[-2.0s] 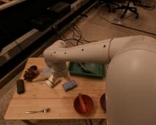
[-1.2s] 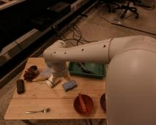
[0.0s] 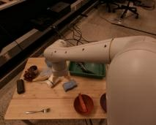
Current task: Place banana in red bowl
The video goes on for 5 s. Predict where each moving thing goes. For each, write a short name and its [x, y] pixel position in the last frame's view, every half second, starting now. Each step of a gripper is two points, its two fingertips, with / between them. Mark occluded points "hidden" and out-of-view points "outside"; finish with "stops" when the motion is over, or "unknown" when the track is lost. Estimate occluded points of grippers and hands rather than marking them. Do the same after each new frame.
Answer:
robot's right gripper: [54, 83]/[69, 80] [52, 77]/[65, 70] [48, 74]/[58, 65] [48, 74]/[56, 65] [48, 74]/[56, 64] [46, 72]/[51, 61] [39, 71]/[43, 61] [36, 75]/[40, 65] [33, 80]/[37, 70] [35, 82]/[38, 72] [38, 85]/[42, 75]

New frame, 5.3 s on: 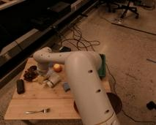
yellow banana: [41, 79] [41, 78] [41, 78] [38, 74] [36, 71] [36, 71] [38, 76] [38, 78] [37, 81] [45, 89] [54, 96]
white plastic spoon: [43, 82] [43, 82] [43, 82] [41, 79] [39, 76] [38, 77] [40, 82] [40, 84] [40, 88] [47, 96] [55, 103]
robot's right gripper: [39, 85]/[43, 75] [39, 82]/[42, 72] [39, 81]/[41, 74] [38, 77]/[38, 76] [36, 71]/[36, 70] [34, 70]/[35, 69] [39, 77]/[40, 76] [39, 77]/[39, 76] [38, 81]/[39, 80] [45, 88]/[46, 88] [54, 95]/[55, 95]

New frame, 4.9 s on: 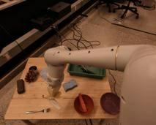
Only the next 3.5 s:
yellow banana: [52, 96] [59, 97] [67, 99] [76, 102] [82, 103] [88, 105] [89, 105] [90, 103]
white plastic spoon: [54, 103] [61, 104] [68, 106] [74, 109] [79, 111] [84, 112] [87, 111] [88, 110]
robot's right gripper: [52, 95]/[53, 94] [58, 96]/[59, 95] [69, 100]/[70, 99] [75, 101]/[76, 100] [81, 103]/[83, 103] [86, 103]/[87, 103] [89, 103]/[90, 102] [85, 103]/[95, 100]

